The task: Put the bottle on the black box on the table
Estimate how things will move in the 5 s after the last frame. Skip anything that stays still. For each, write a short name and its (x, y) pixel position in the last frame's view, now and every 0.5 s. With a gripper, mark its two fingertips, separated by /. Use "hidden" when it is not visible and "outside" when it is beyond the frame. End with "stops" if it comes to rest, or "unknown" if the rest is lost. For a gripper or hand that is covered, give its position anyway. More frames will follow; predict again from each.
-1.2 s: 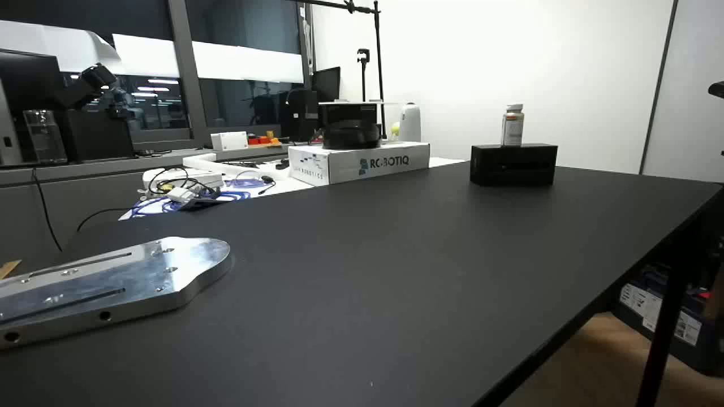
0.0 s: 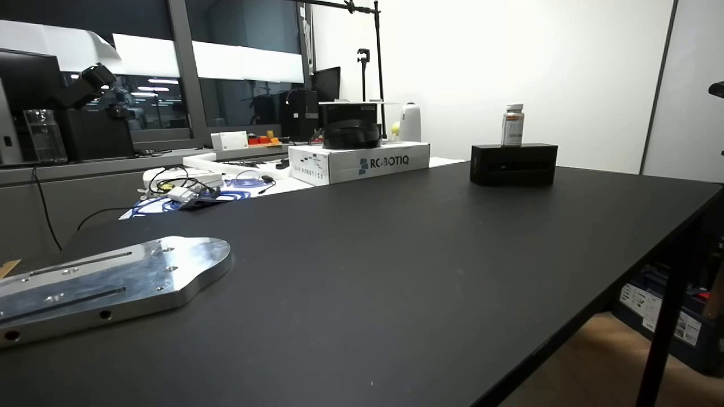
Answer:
gripper: outside outside outside outside (598, 10)/(558, 15) (572, 52)/(533, 58) (553, 80)/(516, 84) (540, 96)/(504, 98) (539, 106)/(503, 107) (536, 116)/(503, 118) (534, 114)/(511, 117)

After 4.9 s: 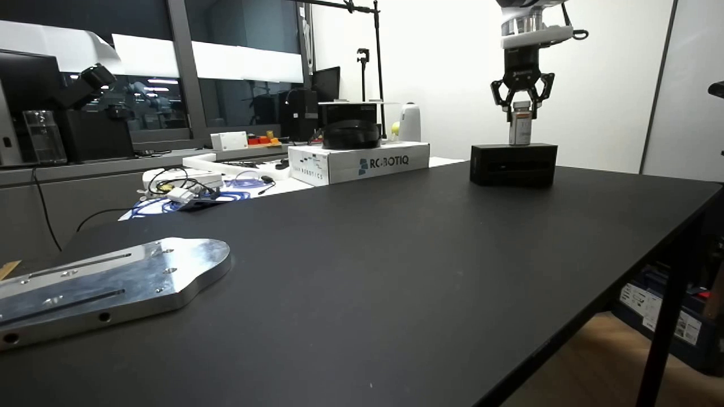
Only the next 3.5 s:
small white bottle: (520, 124) (520, 91) (529, 95) (565, 122) (563, 141) (552, 157) (539, 176) (527, 195)
gripper: (532, 120)/(510, 122) (532, 84)/(508, 88) (543, 89)/(518, 94) (572, 117)/(545, 121) (592, 121)/(564, 126) (568, 147)/(542, 151) (549, 182)/(523, 185) (546, 183)/(511, 186)

